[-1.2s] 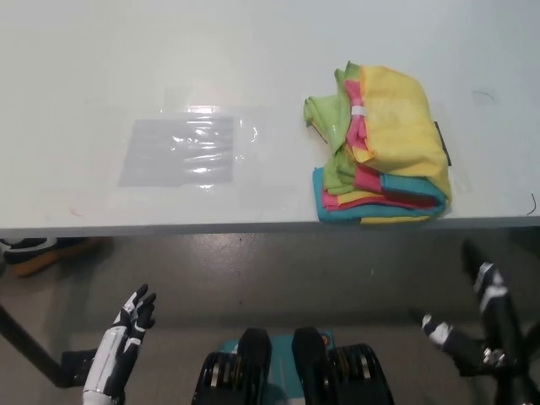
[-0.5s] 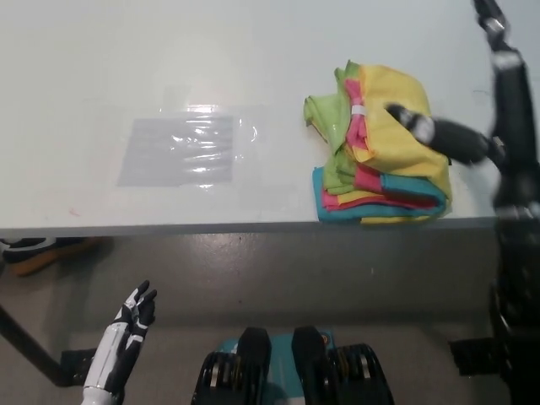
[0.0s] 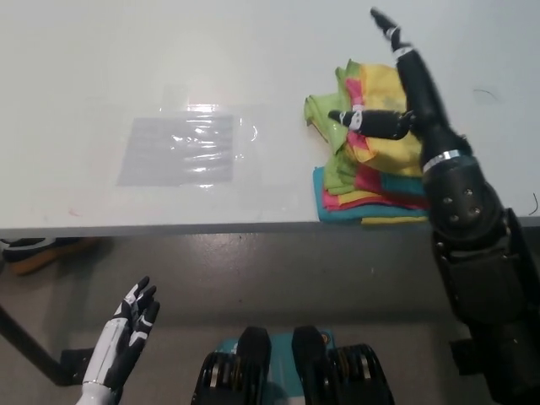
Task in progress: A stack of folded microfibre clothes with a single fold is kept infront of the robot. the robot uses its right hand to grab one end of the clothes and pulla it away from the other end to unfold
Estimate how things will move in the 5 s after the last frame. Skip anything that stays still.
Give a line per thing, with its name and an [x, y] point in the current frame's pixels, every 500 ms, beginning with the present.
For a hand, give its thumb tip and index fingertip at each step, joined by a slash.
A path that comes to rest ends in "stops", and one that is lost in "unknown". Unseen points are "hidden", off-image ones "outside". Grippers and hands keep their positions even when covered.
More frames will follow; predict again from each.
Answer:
stack of colourful microfibre cloths: [381, 147] [382, 146] [382, 145] [382, 145] [384, 147] [399, 149] [421, 151] [429, 153] stops
left robot hand: [157, 303]/[148, 278] [160, 300]/[148, 275] [162, 298]/[150, 272] [164, 291]/[151, 266] [166, 285]/[152, 259] [165, 280]/[151, 253] [166, 290]/[149, 261] [166, 297]/[148, 265] [166, 298]/[148, 266] [160, 285]/[149, 265] [160, 268]/[153, 258]
right robot hand: [330, 115]/[372, 10] [339, 146]/[375, 60] [349, 168]/[382, 94] [357, 162]/[387, 94] [398, 139]/[409, 90] [444, 144]/[463, 99] [506, 151]/[527, 119] [532, 150]/[537, 125] outside [435, 217]/[481, 166] [347, 317]/[390, 240]

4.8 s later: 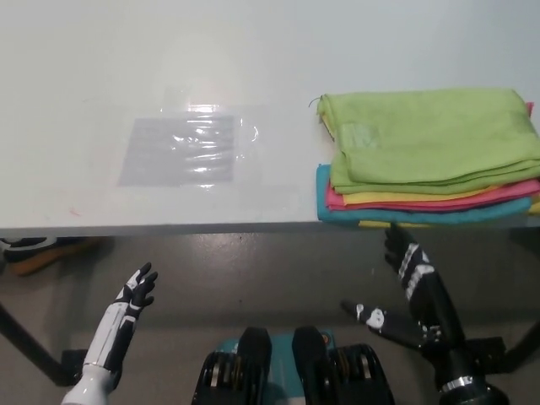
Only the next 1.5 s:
left robot hand: [155, 274]/[149, 264] [166, 260]/[159, 250] [182, 276]/[176, 267] [182, 282]/[176, 272]
right robot hand: [343, 305]/[393, 224] [354, 335]/[386, 262] [348, 353]/[378, 277] [350, 348]/[384, 274]

